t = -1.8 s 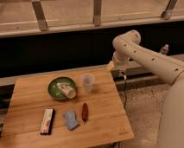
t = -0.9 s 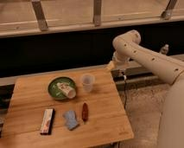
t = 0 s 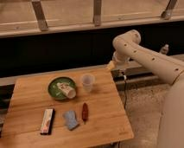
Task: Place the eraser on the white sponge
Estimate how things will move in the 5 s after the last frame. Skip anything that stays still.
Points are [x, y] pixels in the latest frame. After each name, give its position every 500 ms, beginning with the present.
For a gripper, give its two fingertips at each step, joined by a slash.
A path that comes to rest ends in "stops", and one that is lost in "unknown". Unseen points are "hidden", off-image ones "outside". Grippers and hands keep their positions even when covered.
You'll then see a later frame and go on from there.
robot's right gripper: [108, 71]/[125, 65] [106, 72]/[122, 66] [87, 77]/[103, 68] [89, 77]/[104, 68] [82, 80]/[96, 69] [62, 92]/[76, 78] [51, 100]/[67, 85] [53, 106]/[68, 91] [48, 121]/[66, 106] [46, 125]/[65, 111] [39, 128]/[58, 113]

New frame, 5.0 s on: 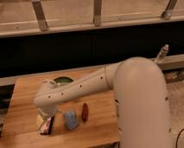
black eraser with printed label: [47, 122] [47, 122] [47, 122] [47, 122] [48, 122] [48, 122] [49, 119] [56, 110] [64, 111] [68, 112] [71, 113]
robot's right gripper: [39, 128]/[58, 113] [38, 128]/[57, 114] [36, 127]/[55, 114] [35, 127]/[54, 114] [41, 125]/[50, 118] [45, 121]/[46, 120] [46, 116]/[47, 115] [54, 106]/[55, 105] [62, 109]/[63, 108] [69, 111]/[69, 110] [70, 113]/[72, 111]

